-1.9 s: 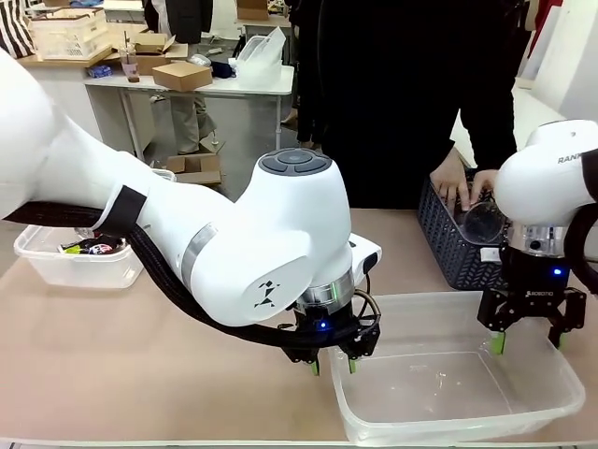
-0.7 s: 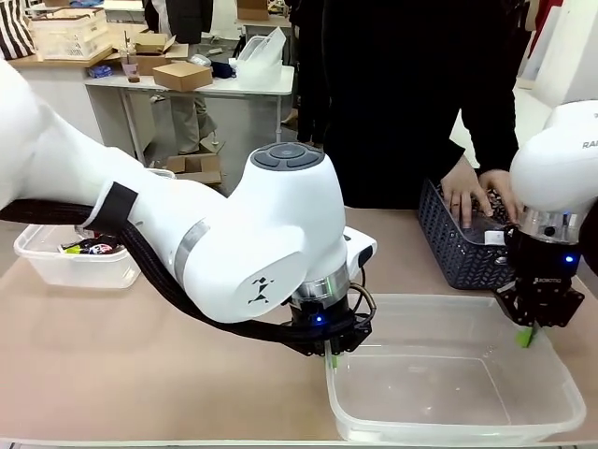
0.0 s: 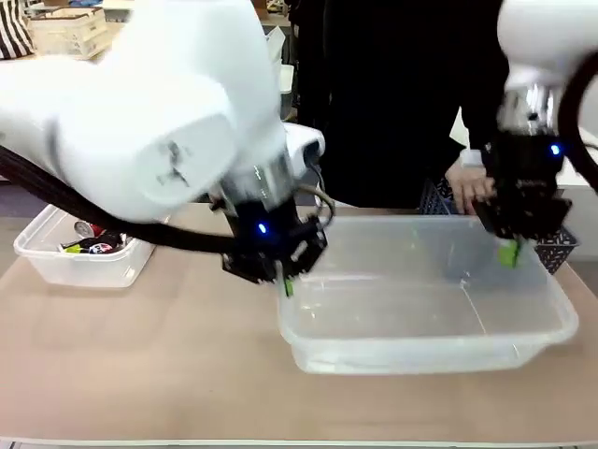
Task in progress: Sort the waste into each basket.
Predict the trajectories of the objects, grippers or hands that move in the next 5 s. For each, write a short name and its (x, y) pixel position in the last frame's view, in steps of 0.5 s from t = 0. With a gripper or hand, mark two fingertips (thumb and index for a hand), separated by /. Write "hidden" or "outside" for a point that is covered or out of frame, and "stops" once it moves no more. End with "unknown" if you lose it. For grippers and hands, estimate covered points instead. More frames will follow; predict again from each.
clear plastic bin: (424, 293) (418, 285) (390, 255) (338, 204) (328, 201) stops
tall clear plastic bottle: hidden hidden hidden (476, 232) (475, 231) (468, 218) (434, 156) (325, 138) (332, 161) (332, 192) (329, 225)
small bottle with blue cap: hidden hidden hidden (478, 235) (478, 235) (474, 234) (454, 232) (452, 229) (452, 221) (401, 180) (338, 130)
clear plastic cup: hidden hidden hidden (508, 227) (508, 228) (499, 227) (482, 233) (481, 234) (482, 234) (479, 233) (475, 233)
hand on the left: (490, 199)/(470, 213) (483, 209)/(469, 223) (478, 210)/(471, 227) (472, 201)/(471, 221) (461, 195)/(453, 215) (451, 185)/(442, 203) (406, 135)/(400, 153) (317, 98)/(302, 136) (328, 131)/(310, 144) (323, 124)/(309, 138) (315, 106)/(307, 128)
hand on the right: outside outside outside (479, 208)/(517, 220) (477, 207)/(517, 218) (468, 206)/(511, 216) (478, 192)/(503, 195) (441, 200)/(471, 225) (440, 200)/(464, 223) (440, 185)/(457, 202) (439, 166)/(451, 176)
robot's left gripper: (294, 297)/(292, 297) (280, 287)/(277, 287) (271, 257)/(269, 258) (237, 204)/(235, 204) stops
robot's right gripper: (513, 270)/(510, 270) (488, 233)/(485, 233) (474, 225)/(471, 225) (419, 182)/(416, 181) (410, 187)/(407, 187) stops

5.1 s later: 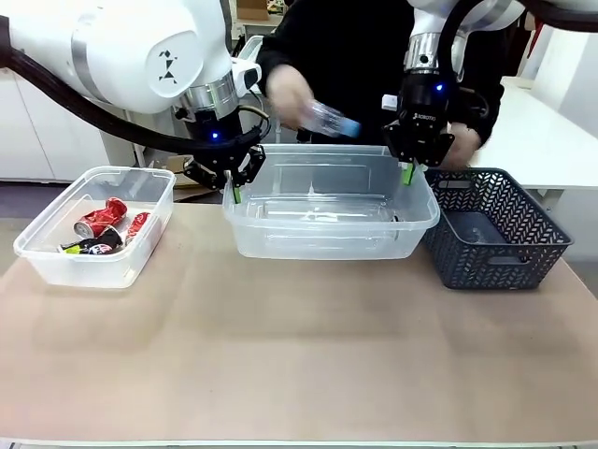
clear plastic bin: (330, 202) (330, 202) (330, 202) (330, 202) (330, 202) (330, 201) (331, 196) (331, 190) (326, 182) stops
tall clear plastic bottle: (329, 232) (329, 232) (329, 232) (329, 232) (329, 232) (329, 231) (330, 224) (330, 217) (326, 206) (324, 200) (326, 201)
small bottle with blue cap: (325, 120) (313, 154) (302, 188) (297, 202) (297, 202) (296, 201) (294, 196) (293, 190) (290, 181) stops
clear plastic cup: (474, 233) (429, 192) (385, 150) (344, 145) (332, 165) (355, 185) (357, 183) (358, 181) (353, 175) stops
hand on the left: (313, 103)/(306, 126) (336, 110)/(324, 135) (359, 117)/(342, 144) (349, 138)/(327, 155) (314, 149)/(293, 160) (280, 135)/(271, 156) (274, 134)/(273, 163) (268, 132)/(275, 170) (265, 133)/(271, 170) stops
hand on the right: (439, 162)/(449, 171) (413, 145)/(420, 159) (386, 129)/(390, 148) (409, 128)/(413, 149) (444, 131)/(449, 150) (441, 127)/(448, 146) (424, 135)/(425, 165) (407, 144)/(403, 184) (394, 145)/(385, 186) stops
robot's left gripper: (239, 201)/(237, 202) (239, 201)/(237, 202) (239, 201)/(237, 202) (239, 201)/(237, 202) (239, 201)/(237, 202) (239, 201)/(237, 202) (239, 201)/(237, 202) (240, 201)/(238, 202) (241, 176)/(239, 176) (244, 178)/(243, 179) (246, 179)/(245, 180)
robot's right gripper: (409, 186)/(406, 186) (409, 186)/(406, 186) (409, 186)/(406, 186) (409, 186)/(406, 186) (409, 186)/(406, 186) (409, 186)/(406, 186) (409, 186)/(406, 186) (408, 184)/(405, 184) (396, 164)/(394, 164) stops

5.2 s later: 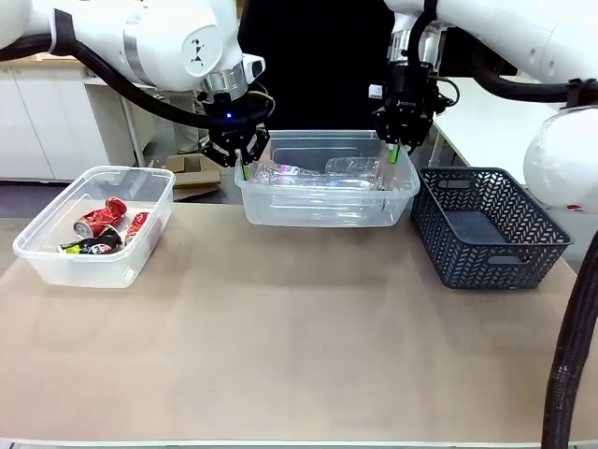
clear plastic bin: (326, 179) (326, 179) (328, 181) (328, 183) (328, 183) (327, 184) (326, 187) (322, 184) (315, 173) (295, 175) (257, 199)
tall clear plastic bottle: (327, 201) (327, 201) (330, 204) (330, 206) (330, 207) (329, 207) (328, 210) (323, 207) (317, 195) (296, 191) (255, 204)
small bottle with blue cap: (292, 178) (292, 178) (295, 180) (296, 182) (296, 182) (296, 183) (295, 186) (294, 183) (291, 171) (281, 171) (261, 193)
clear plastic cup: (353, 173) (353, 173) (355, 173) (356, 176) (356, 177) (356, 178) (355, 181) (351, 180) (349, 169) (328, 168) (277, 184)
hand on the left: (265, 137)/(269, 170) (265, 137)/(269, 170) (266, 138)/(273, 171) (268, 138)/(276, 172) (268, 138)/(278, 172) (267, 138)/(278, 173) (262, 132)/(276, 175) (261, 130)/(273, 172) (251, 120)/(257, 162) (243, 113)/(246, 155) outside
hand on the right: (392, 143)/(383, 182) (392, 143)/(383, 182) (393, 137)/(384, 178) (393, 134)/(384, 177) (393, 133)/(384, 177) (393, 134)/(384, 178) (392, 137)/(383, 181) (387, 138)/(379, 179) (386, 130)/(382, 170) (390, 136)/(389, 171) (397, 165)/(398, 189)
robot's left gripper: (247, 180)/(245, 180) (247, 180)/(245, 181) (266, 170)/(231, 177) (266, 163)/(230, 171) (267, 161)/(224, 170) (268, 160)/(225, 170) (268, 148)/(222, 158) (203, 93)/(168, 139) (158, 117)/(143, 172) (154, 107)/(138, 163) (155, 107)/(139, 163)
robot's right gripper: (396, 166)/(393, 165) (396, 166)/(393, 165) (413, 151)/(382, 148) (414, 150)/(382, 146) (420, 151)/(380, 147) (419, 153)/(380, 149) (433, 126)/(393, 119) (501, 109)/(483, 60) (500, 211)/(497, 162) (507, 186)/(506, 133) (507, 187)/(505, 135)

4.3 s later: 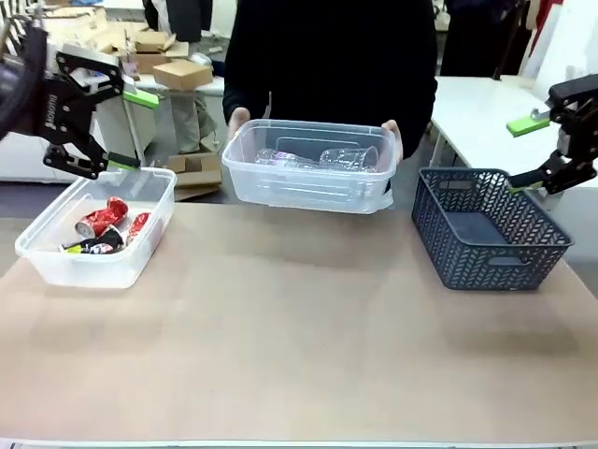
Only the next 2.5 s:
clear plastic bin: (310, 166) (273, 190) (235, 214) (205, 233) stops
tall clear plastic bottle: (313, 186) (271, 199) (230, 212) (196, 222) stops
small bottle with blue cap: (290, 163) (269, 184) (248, 206) (232, 223) stops
clear plastic cup: (349, 162) (297, 178) (246, 193) (205, 206) stops
hand on the left: (243, 113)/(246, 155) outside outside outside outside (282, 201)/(277, 211)
hand on the right: (387, 124)/(386, 164) (394, 153)/(395, 182) (401, 182)/(403, 200) (406, 205)/(410, 214) (405, 204)/(409, 214) outside

